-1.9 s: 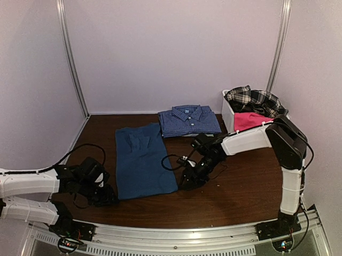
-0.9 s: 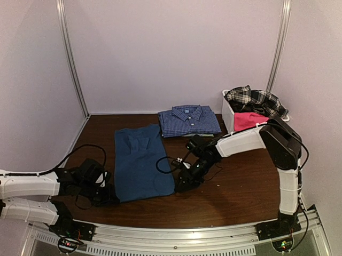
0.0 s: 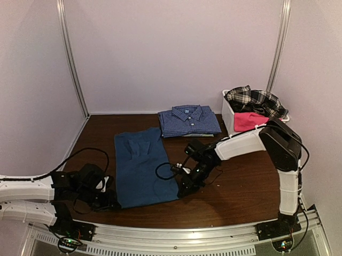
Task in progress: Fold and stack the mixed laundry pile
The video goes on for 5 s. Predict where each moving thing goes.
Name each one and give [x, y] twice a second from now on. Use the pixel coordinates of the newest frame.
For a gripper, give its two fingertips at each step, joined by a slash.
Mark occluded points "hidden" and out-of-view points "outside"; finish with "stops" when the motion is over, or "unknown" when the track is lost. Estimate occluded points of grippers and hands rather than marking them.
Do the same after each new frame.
dark blue t-shirt: [143, 170] [145, 169] [140, 162] [141, 159] [149, 175] [167, 190] [173, 189] [176, 185] [177, 180] [179, 177] [180, 177]
robot's left gripper: [120, 207]/[120, 207] [117, 197]/[117, 197] [108, 160]/[108, 160] [117, 159]/[117, 159] [127, 184]/[128, 184] [146, 189]/[146, 189] [146, 180]/[147, 180] [148, 159]/[148, 159] [154, 156]/[154, 156] [156, 156]/[157, 156] [143, 139]/[152, 138]
robot's right gripper: [179, 197]/[179, 197] [183, 188]/[183, 189] [164, 151]/[164, 151] [164, 157]/[165, 157] [171, 179]/[171, 179] [196, 199]/[196, 199] [205, 193]/[206, 193] [206, 169]/[207, 169] [209, 164]/[209, 164] [209, 162]/[209, 162] [206, 140]/[213, 143]

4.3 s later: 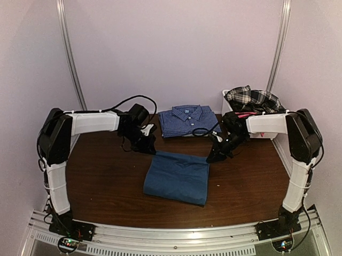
robot's left gripper: [154, 154]/[155, 154] [148, 151]/[156, 151] [160, 161]/[168, 164] [167, 186]/[174, 185] [158, 181]/[165, 179] [152, 145]/[157, 143] [154, 156]/[159, 154] [159, 157]/[160, 157] [160, 151]/[161, 151] [152, 152]/[157, 150] [155, 153]/[161, 151]
robot's right gripper: [208, 162]/[208, 162] [206, 152]/[212, 154] [197, 153]/[203, 157] [183, 183]/[189, 188] [191, 177]/[197, 181] [187, 164]/[190, 165] [176, 181]/[178, 181] [174, 187]/[177, 186] [171, 188]/[177, 185] [199, 148]/[205, 149] [202, 153]/[210, 152]

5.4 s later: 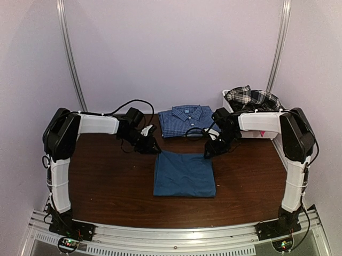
dark blue t-shirt: [184, 175] [184, 175] [185, 174] [186, 171] [184, 169] [184, 169] [178, 167] [178, 166] [178, 166] [178, 166] [180, 168]
robot's left gripper: [157, 153]/[161, 152] [159, 152]/[161, 152] [159, 152]/[159, 152] [158, 151]/[158, 151] [151, 148]/[156, 147] [174, 158]/[179, 157] [150, 157]/[158, 156] [172, 156]/[178, 167] [197, 180]/[197, 189] [200, 186]/[200, 188] [204, 184]/[204, 186]
robot's right gripper: [205, 158]/[212, 156] [206, 156]/[209, 156] [210, 155]/[210, 155] [210, 152]/[210, 152] [207, 139]/[213, 140] [193, 154]/[198, 157] [196, 150]/[201, 153] [227, 111]/[236, 121] [227, 147]/[234, 160] [219, 157]/[227, 171] [211, 167]/[216, 182]

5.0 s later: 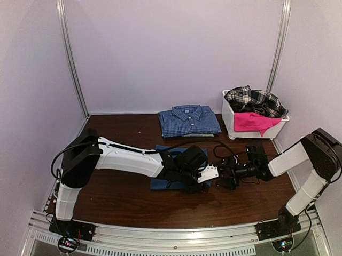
dark blue t-shirt: [181, 168] [183, 169] [181, 170] [178, 170] [183, 168] [201, 156] [232, 150] [259, 157] [240, 159] [199, 158] [186, 163]
robot's left gripper: [204, 184]/[204, 186] [206, 178]/[207, 180] [202, 183]/[203, 185] [199, 185]/[200, 187] [187, 169]/[191, 180] [149, 154]/[159, 160] [143, 149]/[153, 154] [143, 149]/[154, 154] [132, 147]/[144, 151] [118, 155]/[130, 155] [135, 152]/[144, 152]
robot's right gripper: [210, 168]/[216, 183] [202, 168]/[205, 181] [196, 161]/[197, 171] [196, 161]/[197, 165] [198, 158]/[198, 159] [207, 141]/[208, 141] [235, 133]/[236, 133] [268, 134]/[268, 134] [232, 146]/[233, 145] [172, 154]/[178, 153] [184, 126]/[191, 129]

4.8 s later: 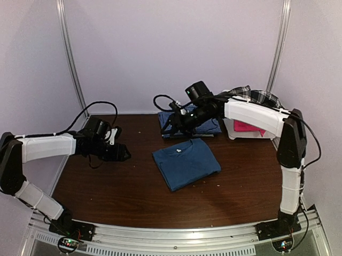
dark blue t-shirt: [186, 163] [186, 163] [172, 167] [165, 166] [165, 167] [169, 166] [169, 166] [169, 166] [168, 166] [169, 163] [175, 149]
robot's left gripper: [121, 157]/[131, 156] [168, 155]/[174, 156] [153, 161]/[159, 161] [176, 168]/[180, 178] [180, 178]/[180, 190] [194, 165]/[196, 171] [146, 156]/[156, 159] [134, 163]/[143, 161] [143, 159]/[148, 158] [148, 153]/[149, 153] [154, 138]/[155, 138]
robot's right gripper: [163, 133]/[171, 136] [194, 154]/[200, 155] [178, 170]/[184, 172] [212, 151]/[218, 157] [215, 157]/[221, 163] [220, 156]/[226, 162] [210, 161]/[216, 167] [190, 155]/[197, 159] [183, 155]/[187, 157] [187, 152]/[188, 152] [194, 136]/[194, 136]

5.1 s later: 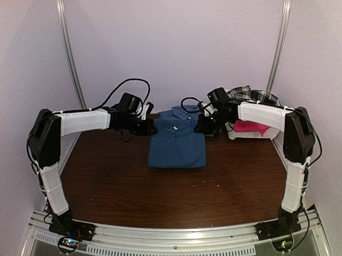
dark blue t-shirt: [177, 145] [189, 114] [189, 114] [187, 118] stops
black and white plaid garment: [255, 102] [255, 102] [255, 102] [255, 102] [255, 102] [255, 102] [255, 102] [255, 103] [258, 87] [256, 75] [252, 64]
robot's left gripper: [156, 132]/[156, 132] [166, 106]/[166, 106] [169, 102]/[169, 102] [167, 105]/[168, 105] [151, 98]/[164, 97] [137, 87]/[153, 85] [135, 103]/[153, 103] [131, 103]/[149, 104] [129, 103]/[147, 103] [130, 104]/[148, 104] [129, 102]/[147, 99]
robot's right gripper: [196, 131]/[196, 131] [207, 98]/[208, 99] [207, 102]/[208, 102] [205, 104]/[206, 104] [202, 94]/[217, 94] [232, 59]/[247, 64] [245, 98]/[262, 96] [245, 100]/[253, 97] [262, 62]/[263, 62] [273, 31]/[274, 31] outside

